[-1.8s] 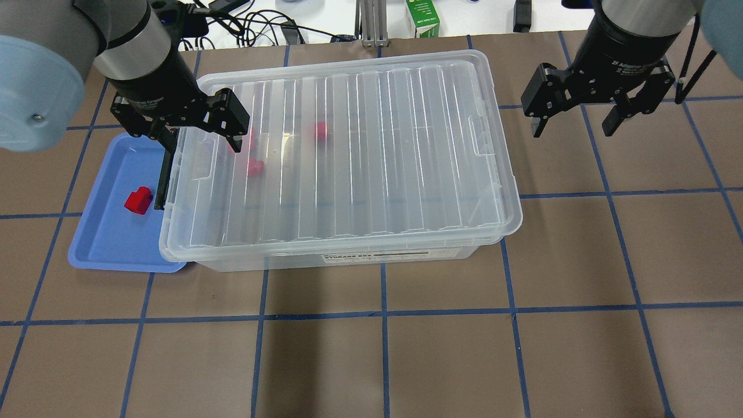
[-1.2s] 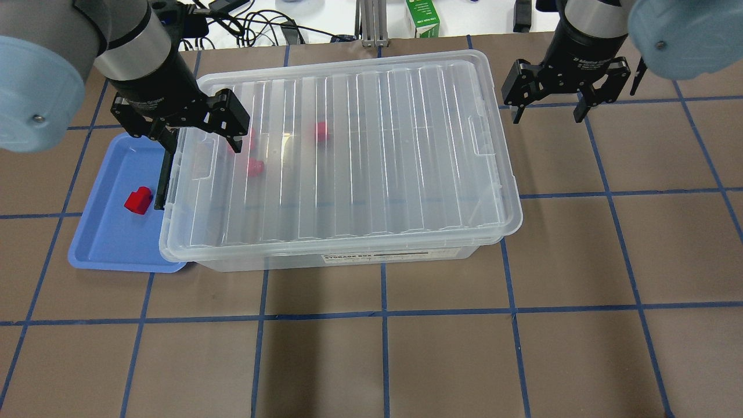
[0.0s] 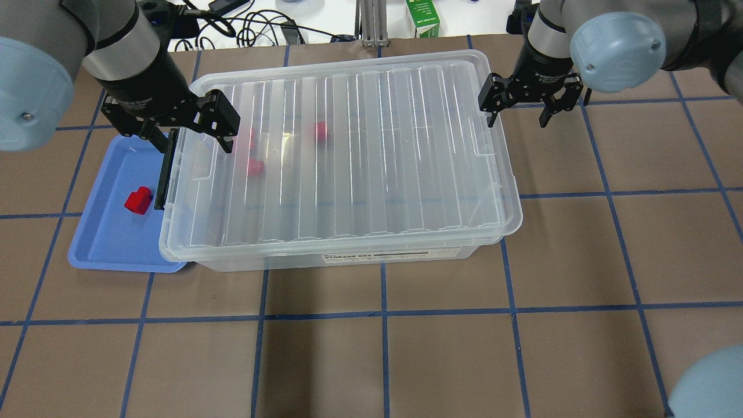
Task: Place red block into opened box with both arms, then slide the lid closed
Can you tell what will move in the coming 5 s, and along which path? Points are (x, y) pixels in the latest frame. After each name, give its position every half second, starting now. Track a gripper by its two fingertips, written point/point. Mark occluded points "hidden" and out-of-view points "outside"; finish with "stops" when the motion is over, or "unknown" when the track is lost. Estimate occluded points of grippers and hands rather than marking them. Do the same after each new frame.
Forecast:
red block: (138, 201) (138, 201) (138, 201) (138, 201) (138, 201) (138, 201) (138, 201) (138, 201) (138, 201) (138, 200) (129, 186)
clear plastic lid: (341, 153) (341, 153) (343, 153) (353, 150) (385, 148) (404, 146) (429, 145) (456, 145) stops
robot's left gripper: (169, 148)/(228, 148) (149, 145)/(206, 145) (133, 144)/(190, 144) (96, 145)/(150, 148) (75, 153)/(122, 158) (77, 158)/(118, 165) (80, 167)/(118, 174) (98, 179)/(133, 184) (115, 196)/(148, 202) (120, 205)/(146, 209) (122, 201)/(134, 203)
robot's right gripper: (490, 125)/(538, 126) (489, 133)/(536, 134) (492, 135)/(538, 136) (503, 132)/(550, 133) (530, 127)/(577, 126) (556, 127)/(603, 124) (580, 128)/(627, 124) (604, 129)/(652, 124) (609, 122)/(658, 116) (623, 89)/(680, 84) (580, 88)/(639, 82)

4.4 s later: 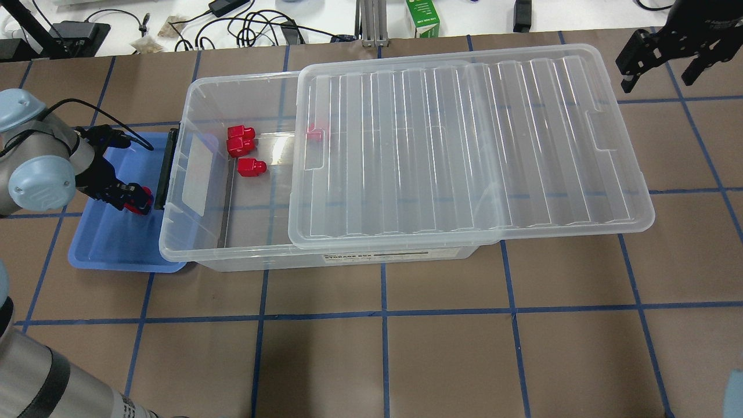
red block: (138, 201) (132, 191) (115, 163) (128, 137) (203, 148) (229, 175) (242, 198) (249, 207) (255, 213) stops
robot's left gripper: (118, 204)/(148, 208) (124, 204)/(136, 206) (103, 176)/(117, 179) (127, 145)/(142, 147) (199, 157)/(215, 158) (225, 186)/(241, 186) (236, 206)/(251, 206) (244, 216)/(258, 215) (248, 222)/(262, 221) (238, 215)/(271, 214) (225, 194)/(267, 193)
robot's right gripper: (623, 93)/(678, 87) (582, 89)/(642, 83) (582, 82)/(645, 75) (584, 80)/(649, 73) (584, 81)/(649, 74) (585, 82)/(650, 75) stops

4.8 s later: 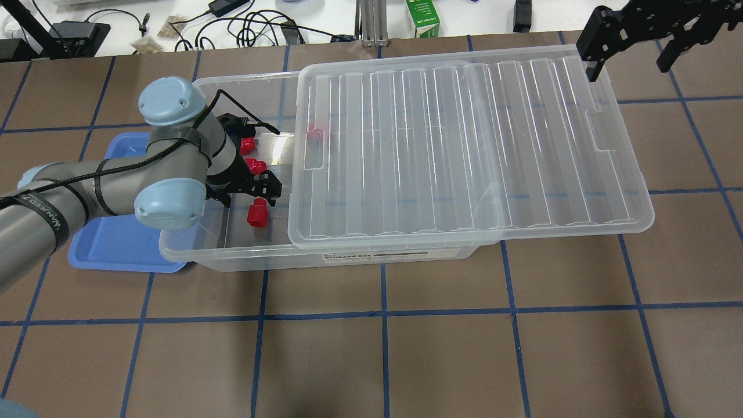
clear plastic lid: (460, 145) (460, 145) (460, 145) (460, 145) (460, 145) (460, 145) (460, 145) (452, 145) (438, 145) (417, 147) (391, 148)
robot's left gripper: (230, 201)/(271, 200) (212, 174)/(259, 174) (197, 143)/(252, 143) (187, 140)/(244, 141) (181, 137)/(239, 138) stops
robot's right gripper: (591, 81)/(656, 74) (607, 85)/(670, 80) (622, 83)/(680, 78) (634, 103)/(686, 98) (648, 128)/(698, 124) (643, 144)/(692, 140) (637, 145)/(684, 140) (621, 145)/(668, 139) (599, 143)/(644, 135) (588, 144)/(633, 135) (559, 143)/(606, 135)

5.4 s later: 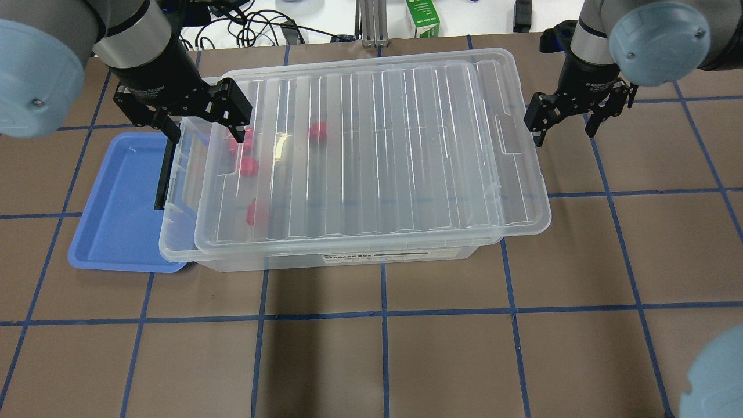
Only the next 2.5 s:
clear plastic lid: (369, 150) (358, 151) (350, 152) stops
robot's right gripper: (537, 144)/(585, 137) (526, 146)/(574, 138) (518, 147)/(566, 139) (520, 138)/(570, 130) (538, 129)/(597, 122) (502, 150)/(563, 146)

